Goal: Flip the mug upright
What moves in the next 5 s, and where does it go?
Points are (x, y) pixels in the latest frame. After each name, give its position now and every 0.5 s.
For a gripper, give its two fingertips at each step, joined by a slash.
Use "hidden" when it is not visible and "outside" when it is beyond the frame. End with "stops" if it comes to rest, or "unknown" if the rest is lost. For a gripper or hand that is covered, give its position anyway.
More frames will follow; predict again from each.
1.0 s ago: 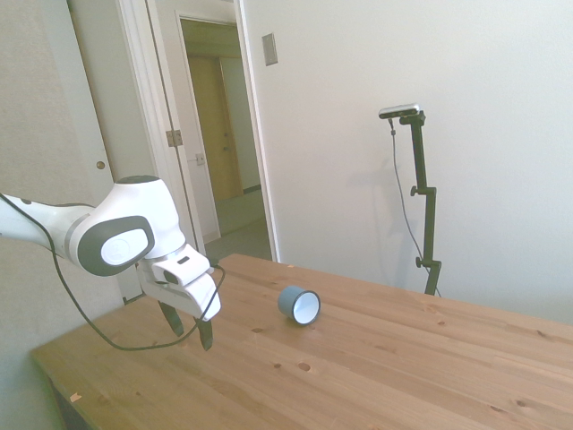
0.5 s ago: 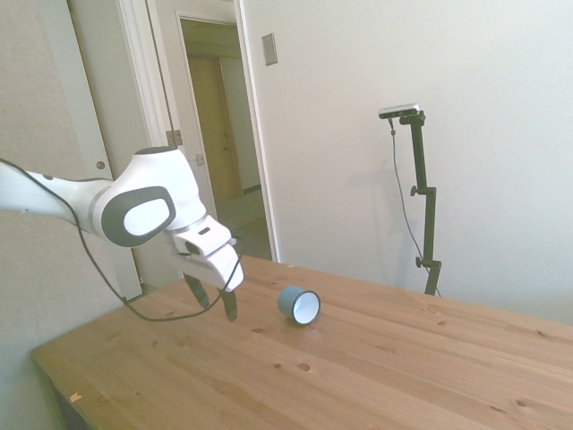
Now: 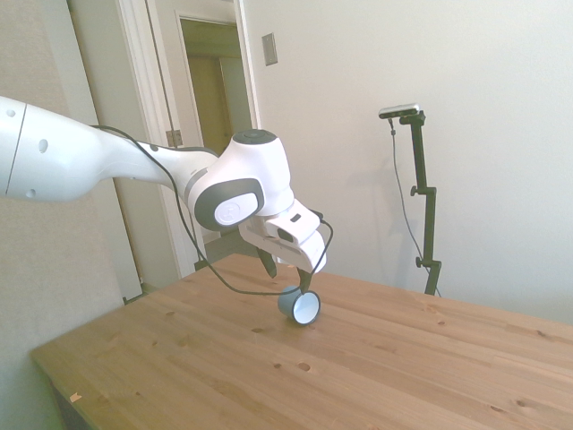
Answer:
gripper: (292, 288)/(265, 273) (315, 290)/(288, 272) (330, 306)/(304, 284) (320, 305)/(296, 283) (313, 308)/(291, 285) (307, 304)/(285, 282) (304, 304)/(283, 281) (304, 304)/(283, 281) (307, 304)/(286, 281) (302, 300)/(292, 288) (296, 294)/(296, 294)

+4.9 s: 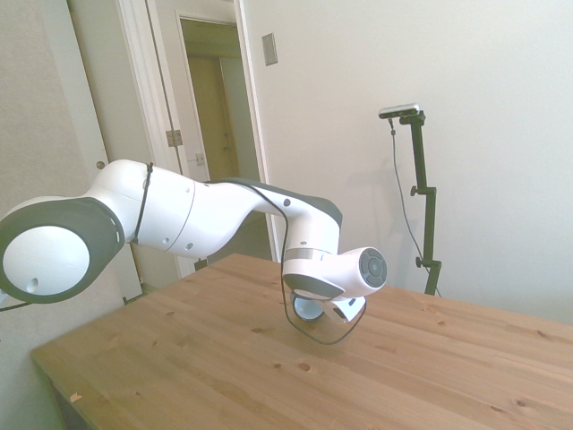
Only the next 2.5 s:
blue mug: (307, 303) (305, 294) (308, 293) (315, 301) (319, 307) (322, 312)
gripper: (297, 296)/(294, 292) (294, 285)/(294, 285) (297, 278)/(297, 278) (305, 296)/(305, 296) (306, 303)/(306, 303) (307, 306)/(307, 306)

